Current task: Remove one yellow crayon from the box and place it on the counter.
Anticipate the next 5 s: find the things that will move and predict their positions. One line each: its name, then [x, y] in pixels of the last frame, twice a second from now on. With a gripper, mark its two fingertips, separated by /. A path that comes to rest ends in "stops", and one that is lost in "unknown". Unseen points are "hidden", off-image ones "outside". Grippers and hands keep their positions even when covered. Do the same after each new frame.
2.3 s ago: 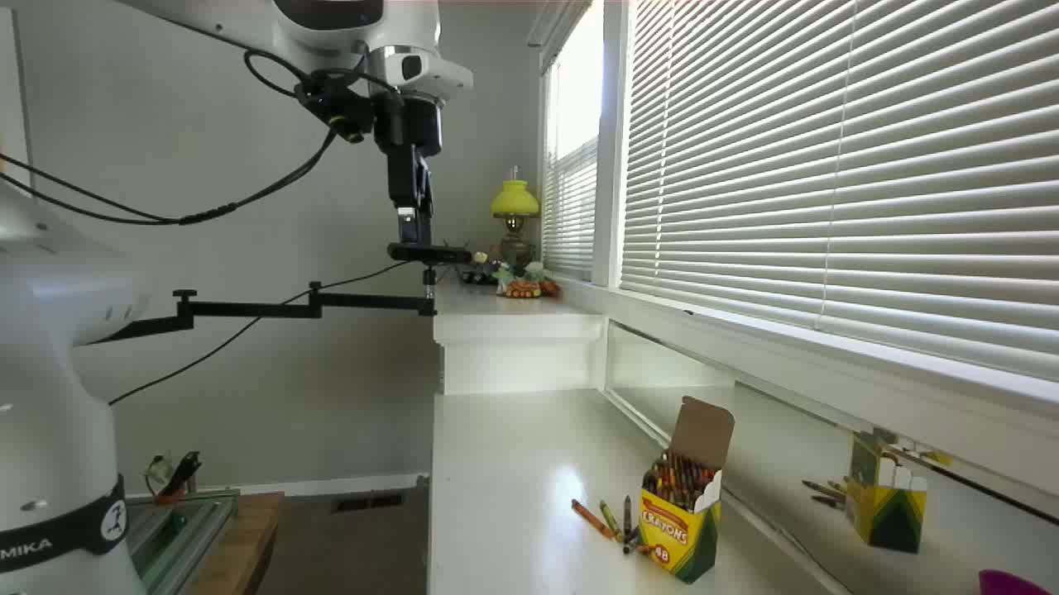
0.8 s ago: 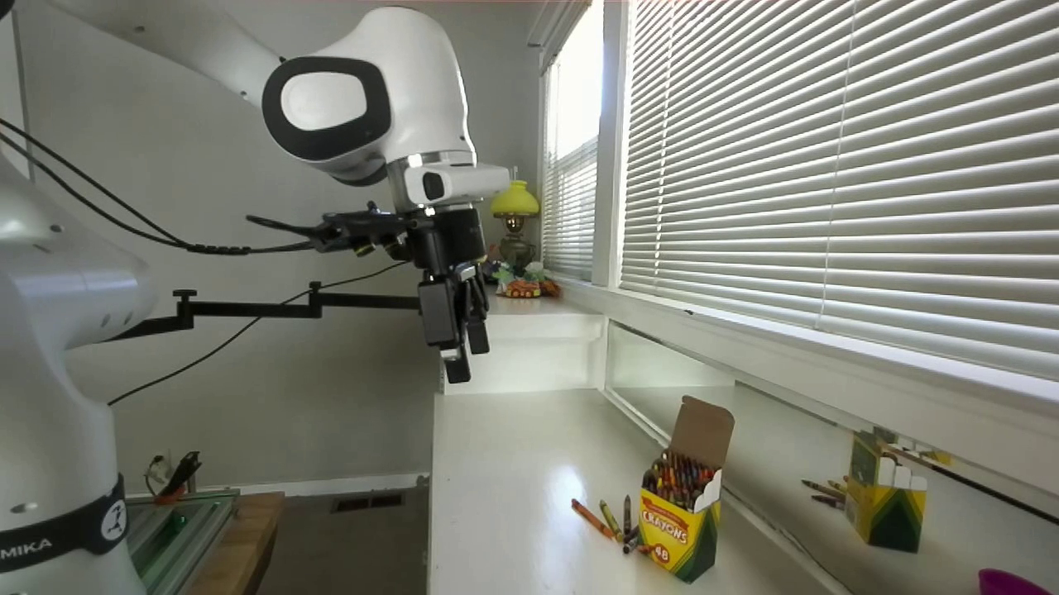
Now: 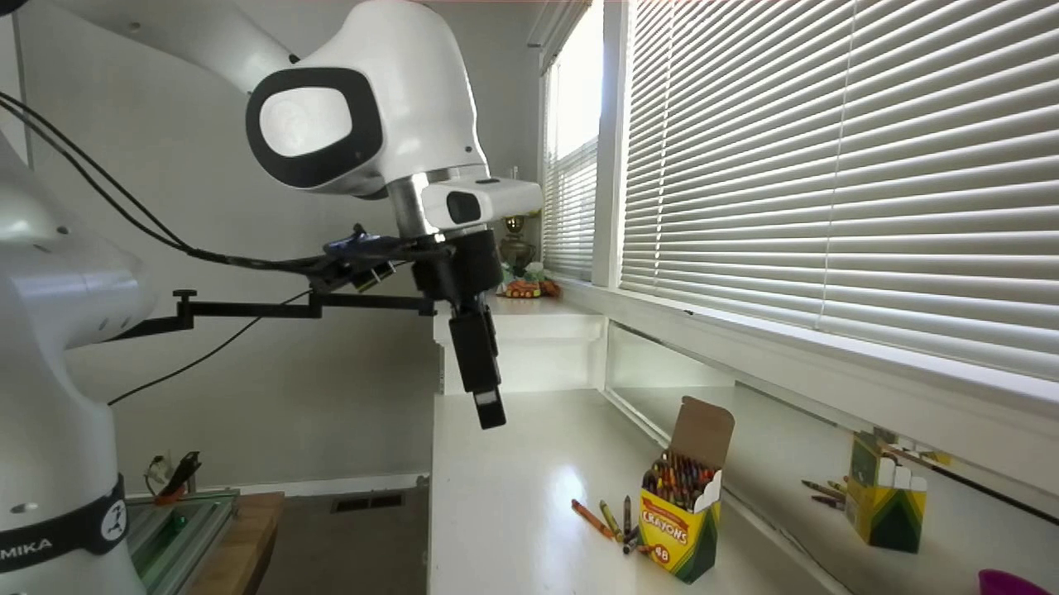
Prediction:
gripper: [496, 424]/[493, 387] [538, 494]/[506, 447] [557, 489]/[519, 446] [643, 483]/[581, 454] [650, 480]/[587, 452] [665, 448]/[601, 430] [684, 427]/[622, 407] [690, 441]/[628, 420] [678, 461]/[617, 439] [676, 469]/[636, 452] [679, 475]/[662, 467]

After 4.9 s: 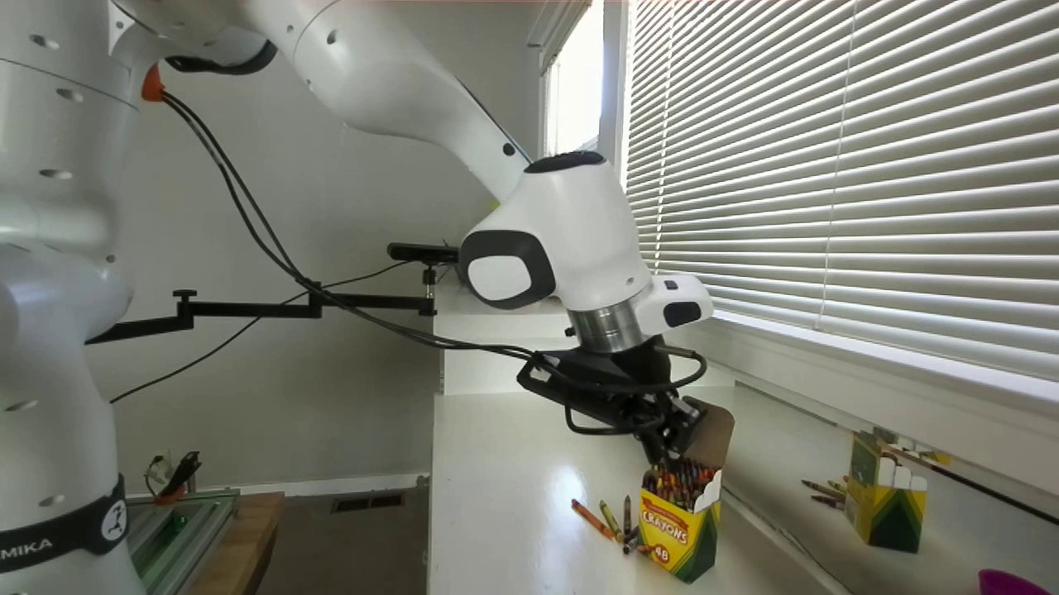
yellow crayon: [685, 507] [685, 507] [686, 509] [687, 511] [687, 511] [687, 505] [684, 466] [653, 427] [582, 447] [541, 473] [559, 510]
gripper: [675, 469]/[657, 460] [689, 497]/[667, 487] [691, 495]/[676, 489] [688, 494]/[681, 491] [686, 494]/[682, 493] [689, 489]/[687, 488] [691, 435]/[689, 434] [663, 357]/[661, 357] [574, 370]/[572, 370] [549, 452]/[547, 451] [560, 523]/[558, 522]

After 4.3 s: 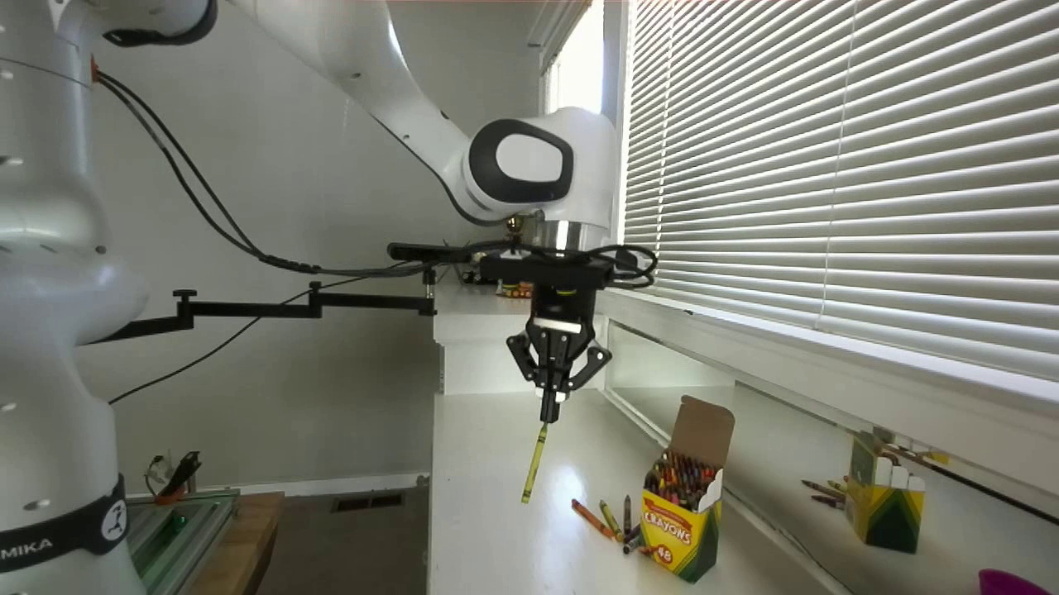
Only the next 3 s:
yellow crayon: [534, 461] [553, 498] [571, 534] [587, 564] stops
gripper: [552, 420]/[550, 420] [553, 506]/[551, 506] [578, 536]/[576, 536] [610, 531]/[602, 530] [605, 477]/[567, 467] [611, 396]/[563, 383] [612, 379]/[569, 367]

